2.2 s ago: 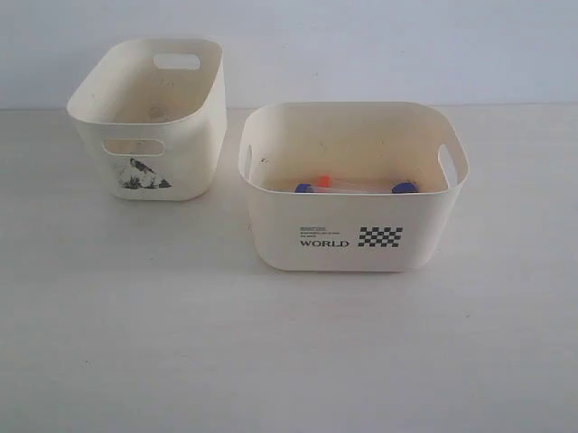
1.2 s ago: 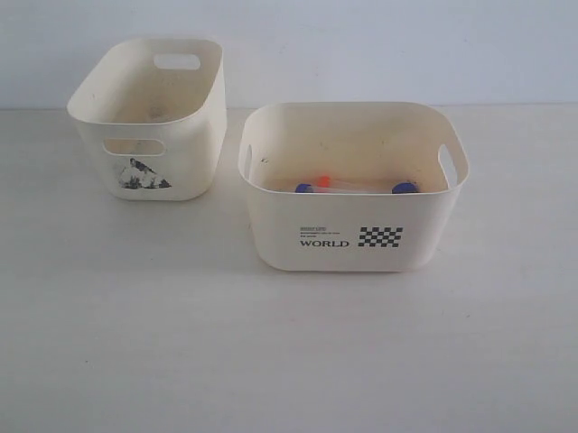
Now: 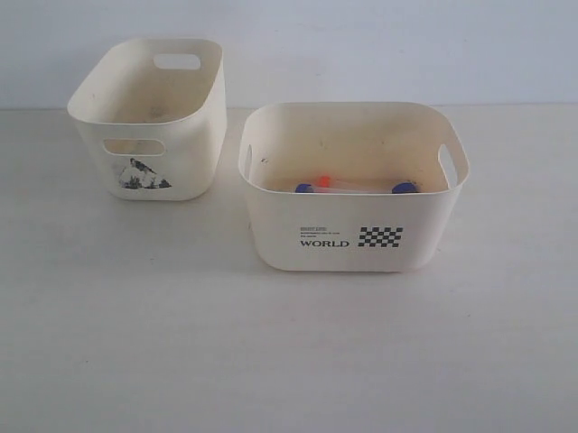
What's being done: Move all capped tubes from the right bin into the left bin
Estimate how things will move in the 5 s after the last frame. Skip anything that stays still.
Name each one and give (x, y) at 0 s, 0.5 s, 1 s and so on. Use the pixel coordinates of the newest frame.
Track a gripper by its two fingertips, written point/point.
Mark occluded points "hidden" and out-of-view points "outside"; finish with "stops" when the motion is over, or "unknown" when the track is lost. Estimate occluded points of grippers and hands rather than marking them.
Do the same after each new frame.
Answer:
blue-capped clear tube: (334, 193) (334, 193) (334, 193) (334, 193) (334, 193) (334, 193) (332, 192) (323, 177) (315, 157) hidden hidden
robot's right gripper: outside (440, 65)/(443, 65) (323, 143)/(323, 142) (348, 169)/(349, 169) (348, 171)/(348, 171) (338, 181)/(355, 148) (334, 205)/(351, 174) (323, 217)/(334, 202) (320, 177)/(335, 162) (273, 90)/(295, 82) (117, 26)/(146, 20)

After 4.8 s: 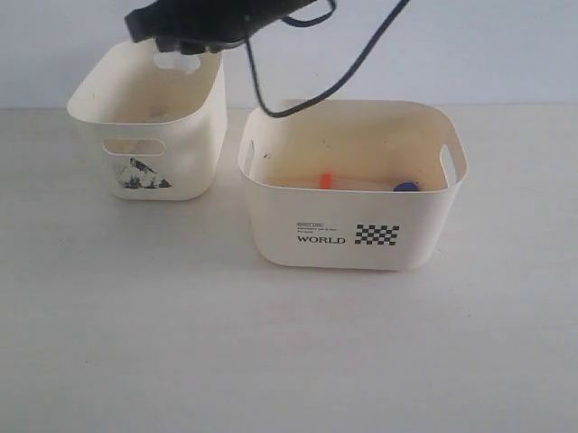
robot's right gripper: (156, 38)/(183, 33) (106, 43)/(175, 32) (135, 74)/(135, 74) (330, 113)/(331, 113) (342, 133)/(342, 133) (357, 194)/(365, 181) (340, 184)/(350, 157) (343, 211)/(356, 180) (351, 203)/(362, 170) (344, 216)/(355, 189) (350, 208)/(359, 189)

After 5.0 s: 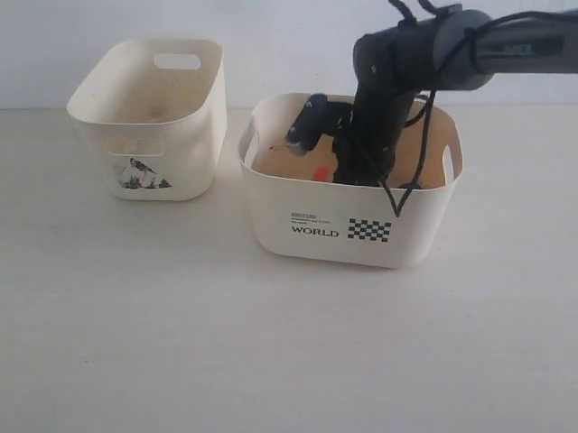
orange-capped clear tube: (350, 182) (296, 67) (168, 50) (137, 126) (135, 150) stops
robot's right gripper: (350, 208)/(359, 189) (298, 91)/(314, 71) (136, 66)/(161, 53) (131, 51)/(131, 50) (315, 87)/(315, 87) (360, 134)/(360, 134) (345, 152)/(345, 152) (357, 146)/(357, 146) (387, 193)/(387, 193) (402, 191)/(402, 191) (413, 198)/(413, 198)

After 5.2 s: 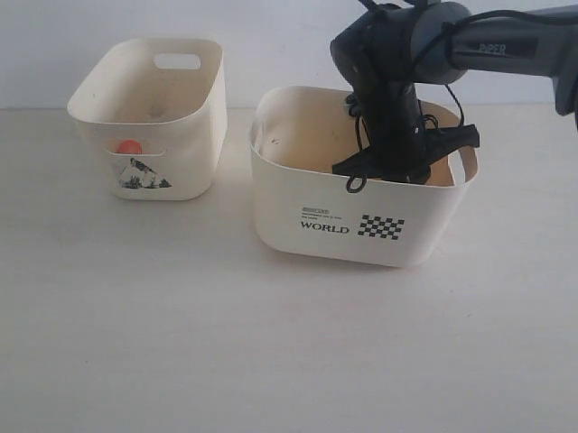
cream bin with WORLD print: (361, 176) (361, 176) (352, 182) (352, 182) (352, 182) (352, 182) (353, 182) (359, 182) (356, 184) stops
robot's right gripper: (413, 199)/(413, 199) (390, 208)/(435, 196) (395, 181)/(414, 177) (369, 178)/(386, 174) (372, 202)/(409, 188) (379, 226)/(423, 207) (384, 228)/(419, 213) (397, 223)/(416, 215) (372, 189)/(372, 189) (373, 132)/(373, 131) (336, 191)/(394, 176)

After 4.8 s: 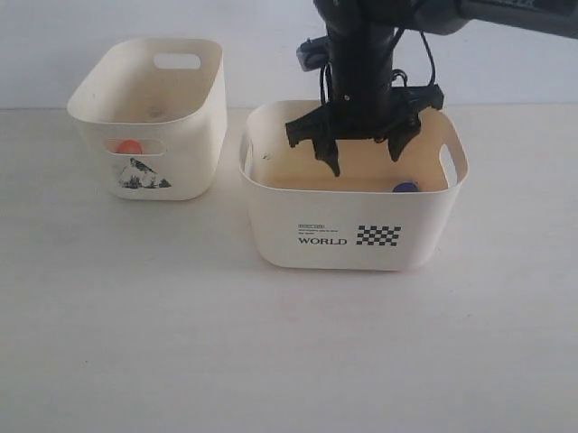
blue-capped clear tube: (401, 198) (401, 198) hidden hidden hidden (389, 190) (290, 119) (184, 49) (111, 48) hidden hidden
cream bin with WORLD print: (354, 185) (354, 185) (361, 180) (368, 175) (376, 170) (358, 181) (355, 183) stops
robot's right gripper: (340, 167)/(390, 154) (345, 206)/(399, 191) (365, 200)/(413, 186) (385, 224)/(433, 213) (402, 226)/(426, 221) (380, 206)/(405, 202) (369, 161)/(396, 157) (185, 30)/(215, 21) (99, 61)/(126, 51) (150, 52)/(150, 52) (163, 80)/(163, 80)

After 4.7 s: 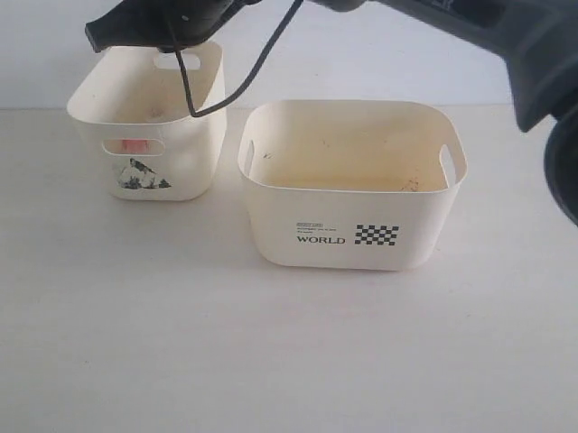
robot's right gripper: (161, 42)/(161, 42) (170, 93)/(170, 93) (89, 46)/(89, 46) (95, 130)/(95, 130) (325, 109)/(325, 109) (349, 131)/(349, 131) (345, 172)/(345, 172) (348, 184)/(348, 184) (338, 184)/(338, 184) (332, 185)/(332, 184) (330, 199)/(330, 199)

